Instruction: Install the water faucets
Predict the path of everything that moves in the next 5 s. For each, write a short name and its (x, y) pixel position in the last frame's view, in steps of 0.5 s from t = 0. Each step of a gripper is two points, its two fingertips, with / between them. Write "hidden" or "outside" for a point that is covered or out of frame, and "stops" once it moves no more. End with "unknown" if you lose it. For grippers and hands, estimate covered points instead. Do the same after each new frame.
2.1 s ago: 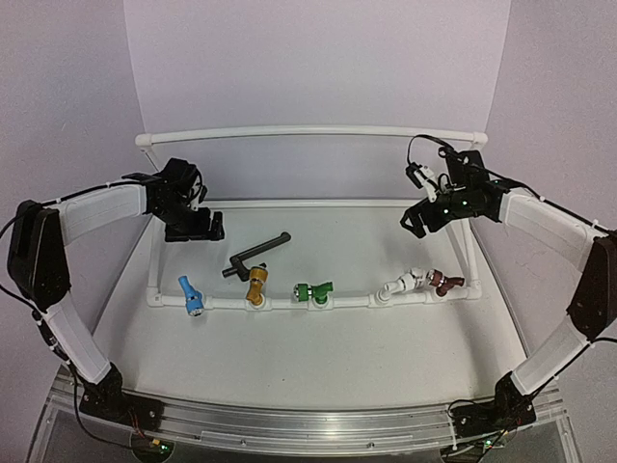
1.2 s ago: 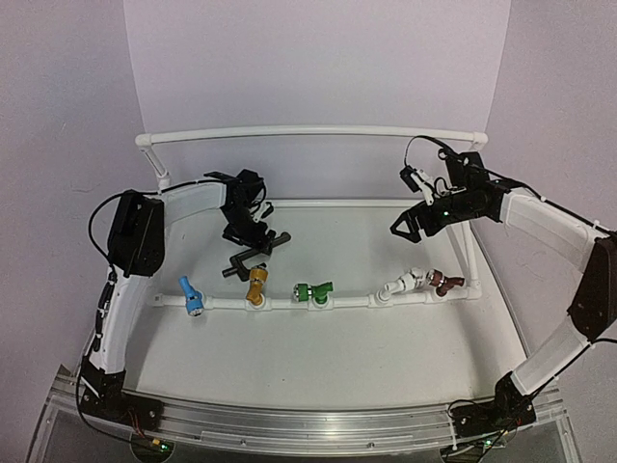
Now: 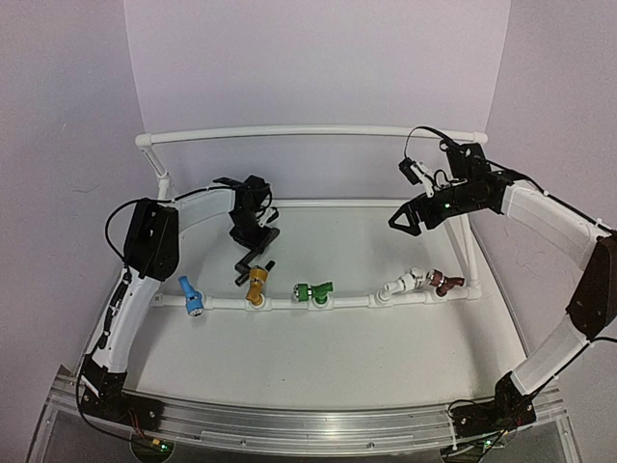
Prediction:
dark metal faucet: (255, 257) (240, 239) (235, 203) (237, 203) (251, 205) (259, 204) (263, 203) (264, 199) (267, 204) (274, 210) (277, 216)
left gripper: (260, 251)/(253, 246) (241, 228)/(233, 227) (231, 193)/(223, 194) (227, 198)/(221, 203) (242, 197)/(237, 202) (251, 194)/(246, 198) (256, 192)/(250, 196) (256, 186)/(251, 190) (260, 191)/(255, 194) (271, 196)/(264, 197) (276, 202)/(269, 202)
right gripper: (389, 223)/(393, 219) (387, 207)/(392, 205) (378, 201)/(383, 199) (347, 201)/(352, 199) (297, 208)/(304, 205) (272, 215)/(279, 211) (272, 222)/(278, 215) (277, 231)/(281, 219) (288, 240)/(290, 224) (296, 247)/(297, 229) (295, 252)/(297, 234)

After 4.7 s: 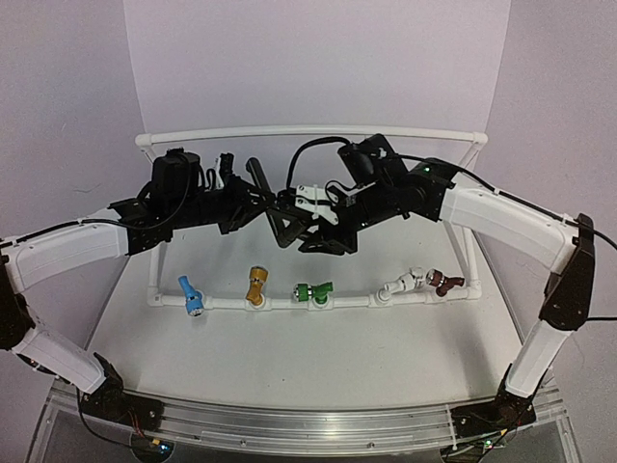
dark metal faucet: (277, 212) (277, 218) (279, 223) (282, 227) (281, 230) (268, 221) (260, 215) stops
left gripper: (276, 198)/(268, 199) (277, 205)/(270, 204) (282, 216)/(275, 212) (290, 228)/(281, 222) (289, 234)/(280, 227) (275, 226)/(268, 220) (269, 221)/(262, 215) stops
right gripper: (298, 250)/(299, 231) (294, 253)/(296, 236) (295, 255)/(297, 238) (296, 258)/(300, 240) (299, 264)/(304, 230) (331, 231)/(338, 180) (383, 241)/(389, 209) (415, 265)/(420, 250) (417, 279)/(422, 266) (417, 284)/(422, 272) (416, 283)/(421, 274)

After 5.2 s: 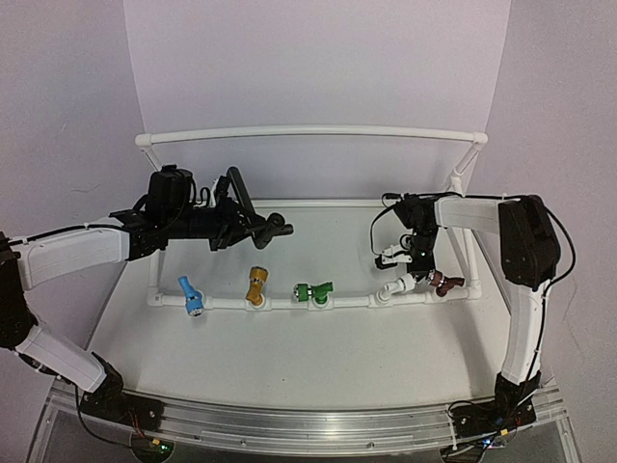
dark metal faucet: (256, 215) (253, 211) (244, 187) (240, 186) (244, 202) (247, 206) (246, 200) stops
white plastic elbow fitting: (418, 277) (410, 205) (390, 180) (342, 222) (319, 238) (306, 241) (304, 225) (305, 235) (304, 236) stops
left gripper: (266, 222)/(259, 216) (262, 218)/(256, 212) (256, 193)/(250, 187) (257, 195)/(250, 189) (263, 213)/(256, 207) (268, 220)/(261, 213) (268, 213)/(261, 207) stops
right gripper: (415, 283)/(420, 274) (408, 213)/(411, 201) (386, 190)/(387, 166) (334, 234)/(335, 206) (313, 249)/(311, 224) (300, 251)/(299, 228) (297, 236)/(298, 213) (298, 245)/(299, 222) (297, 246)/(297, 223) stops

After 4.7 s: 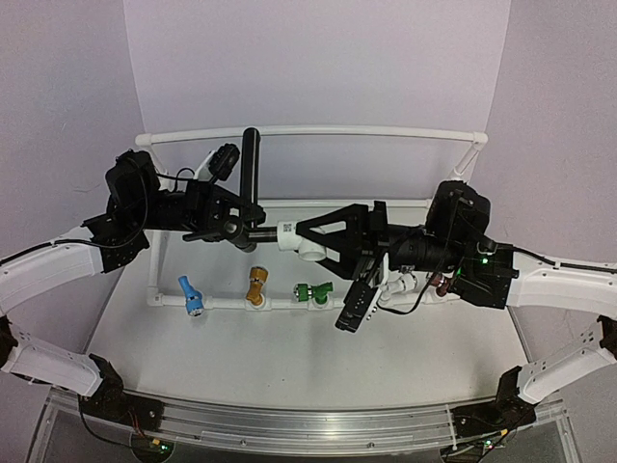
dark metal faucet: (245, 203) (244, 201) (243, 199) (241, 193) (236, 195) (233, 202) (239, 198) (248, 188) (256, 194) (264, 203) (265, 203)
white plastic elbow fitting: (302, 240) (299, 237) (298, 234) (296, 224) (287, 220) (282, 225) (287, 211) (292, 188) (298, 196) (308, 212) (313, 219)
left gripper: (265, 216)/(258, 210) (264, 214)/(258, 208) (264, 212)/(257, 207) (263, 206)/(257, 202) (258, 207)/(253, 204) (253, 214)/(249, 211) (258, 208)/(253, 204) (265, 196)/(259, 191) (273, 203)/(265, 195) (281, 213)/(273, 205) (284, 214)/(277, 207)
right gripper: (296, 250)/(295, 228) (293, 247)/(292, 224) (291, 245)/(291, 217) (289, 239)/(289, 207) (279, 233)/(284, 207) (273, 233)/(280, 217) (293, 219)/(305, 192) (322, 211)/(338, 153) (321, 234)/(320, 176) (309, 235)/(297, 203) (308, 232)/(295, 207)

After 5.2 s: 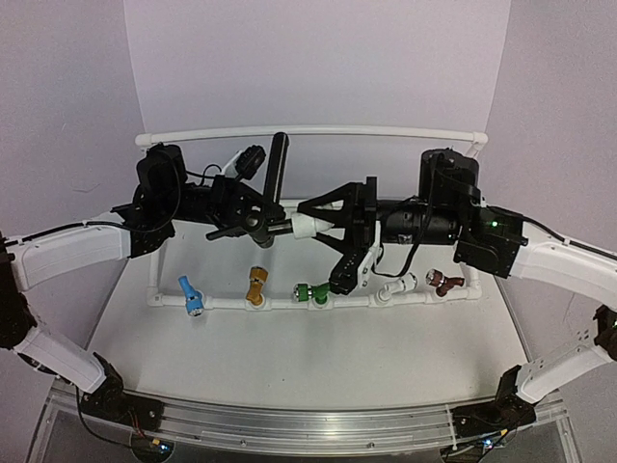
dark metal faucet: (264, 201) (259, 178) (245, 171) (243, 175) (254, 182) (260, 188) (263, 193) (266, 207) (266, 210) (271, 204) (273, 206)
white plastic elbow fitting: (314, 220) (316, 216) (307, 213) (304, 208) (309, 196) (312, 195) (314, 204) (317, 219) (315, 222) (316, 211) (316, 215)
left gripper: (284, 212)/(278, 205) (278, 189)/(272, 186) (267, 178)/(262, 177) (264, 181)/(259, 179) (272, 184)/(265, 180) (277, 188)/(269, 183) (280, 195)/(272, 189) (283, 212)/(275, 206) (282, 215)/(274, 208) (287, 208)/(279, 200) (289, 211)/(281, 203)
right gripper: (308, 232)/(297, 207) (301, 230)/(302, 199) (292, 223)/(297, 204) (291, 213)/(297, 202) (337, 219)/(343, 163) (343, 221)/(346, 160) (319, 221)/(317, 183) (311, 191)/(313, 158) (310, 205)/(313, 154) (322, 256)/(313, 211) (309, 236)/(299, 209)

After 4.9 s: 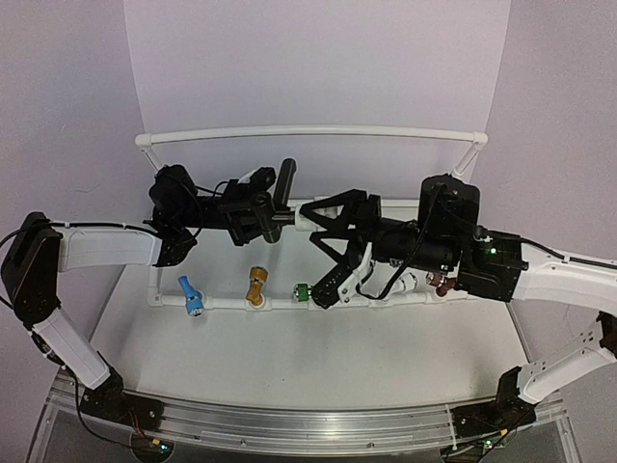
dark metal faucet: (274, 206) (271, 206) (256, 196) (232, 199) (223, 200) (240, 188) (249, 180) (254, 186) (257, 190) (266, 207) (266, 209)
white plastic elbow fitting: (316, 214) (315, 218) (307, 224) (292, 237) (286, 239) (301, 215) (307, 196) (309, 206) (312, 212) (320, 227) (319, 231)
left gripper: (289, 211)/(281, 203) (287, 212)/(279, 203) (275, 206)/(268, 199) (254, 204)/(249, 196) (245, 204)/(241, 196) (261, 193)/(255, 188) (269, 185)/(262, 180) (273, 192)/(266, 186) (276, 198)/(270, 192) (283, 212)/(275, 206) (283, 214)/(275, 208)
right gripper: (309, 237)/(300, 209) (308, 231)/(298, 207) (295, 234)/(290, 209) (277, 244)/(280, 226) (271, 246)/(278, 233) (310, 257)/(308, 207) (329, 254)/(322, 189) (315, 238)/(309, 185) (313, 229)/(306, 174) (302, 237)/(298, 179) (316, 260)/(305, 199)

